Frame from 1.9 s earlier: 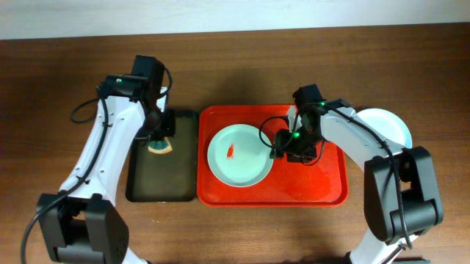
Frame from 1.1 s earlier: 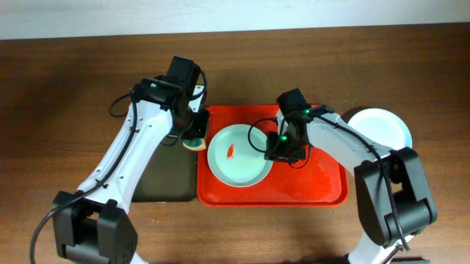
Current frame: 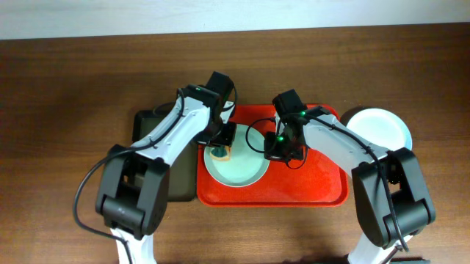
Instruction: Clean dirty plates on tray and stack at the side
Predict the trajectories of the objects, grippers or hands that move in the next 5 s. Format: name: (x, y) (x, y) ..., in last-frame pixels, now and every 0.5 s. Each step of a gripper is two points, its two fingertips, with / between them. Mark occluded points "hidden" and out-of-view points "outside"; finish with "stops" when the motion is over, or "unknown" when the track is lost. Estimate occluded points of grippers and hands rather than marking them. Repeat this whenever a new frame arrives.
green and yellow sponge: (220, 151) (222, 138) (223, 133) (228, 159) (229, 159) (229, 159) (230, 155) (224, 154) (220, 147) (205, 154) (186, 165)
robot's left gripper: (224, 146)/(224, 146) (237, 156)/(237, 156) (221, 132)/(221, 132) (232, 157)/(232, 157) (227, 140)/(227, 140) (222, 148)/(222, 148) (235, 154)/(235, 154) (225, 148)/(225, 148) (227, 150)/(227, 150) (223, 157)/(223, 157) (189, 134)/(189, 134)

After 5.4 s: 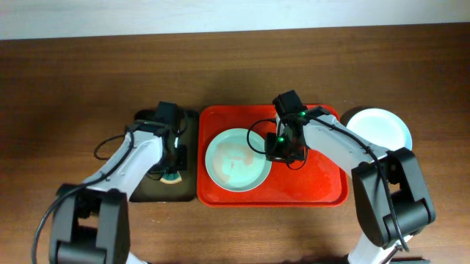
pale green plate: (238, 160) (239, 160) (239, 160) (239, 160) (240, 160) (217, 135) (185, 119) (162, 100) (143, 78) (137, 76) (147, 84)
robot's left gripper: (171, 168)/(171, 168) (134, 119)/(175, 114) (78, 141)/(121, 122) stops
robot's right gripper: (267, 159)/(273, 159) (267, 160)/(276, 161) (271, 163)/(272, 163) (271, 163)/(271, 163) (271, 164)/(271, 164) (264, 129)/(264, 129) (216, 122)/(216, 122) (199, 90)/(199, 90) (177, 60)/(177, 59) (171, 61)/(171, 61) (172, 59)/(172, 58)

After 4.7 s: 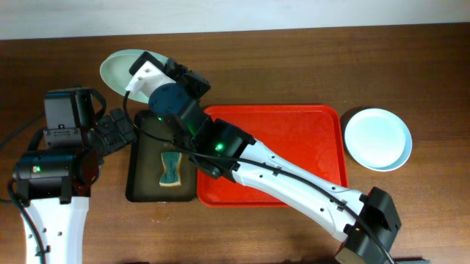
pale green plate: (136, 76) (155, 89) (174, 103) (258, 97) (355, 117) (382, 137) (378, 139) stops
robot's right gripper: (171, 60)/(171, 60) (179, 58)/(179, 58) (201, 73)/(201, 73) (287, 86)/(287, 87) (422, 137)/(422, 137) (398, 150)/(411, 164) (354, 138)/(386, 150) (355, 137)/(386, 150) (337, 122)/(374, 126) (324, 133)/(367, 125) (365, 197)/(419, 181)

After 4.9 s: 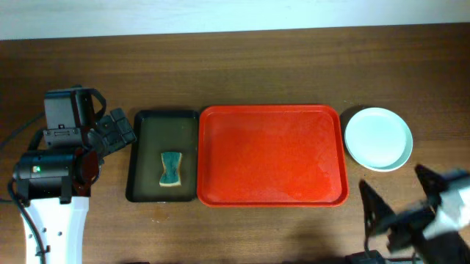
robot's left gripper: (78, 142)/(121, 122) (78, 142)/(121, 123) (78, 142)/(121, 122) (78, 142)/(121, 122) (78, 142)/(121, 122) (78, 142)/(121, 122) (78, 142)/(121, 122) (89, 148)/(131, 131) (52, 148)/(98, 132) (36, 178)/(84, 175) (66, 171)/(109, 172)
robot's right gripper: (361, 178)/(413, 164) (350, 198)/(398, 183) (367, 169)/(424, 153) (328, 156)/(371, 144) (313, 166)/(350, 156) stops

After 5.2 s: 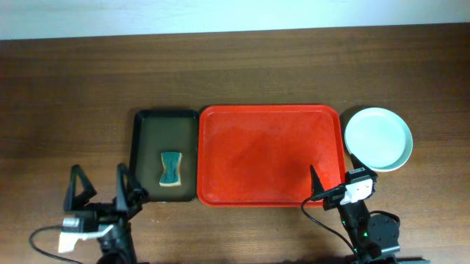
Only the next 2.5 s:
robot's left gripper: (78, 164)/(119, 162) (120, 169)/(159, 166) (126, 167)/(166, 168) stops

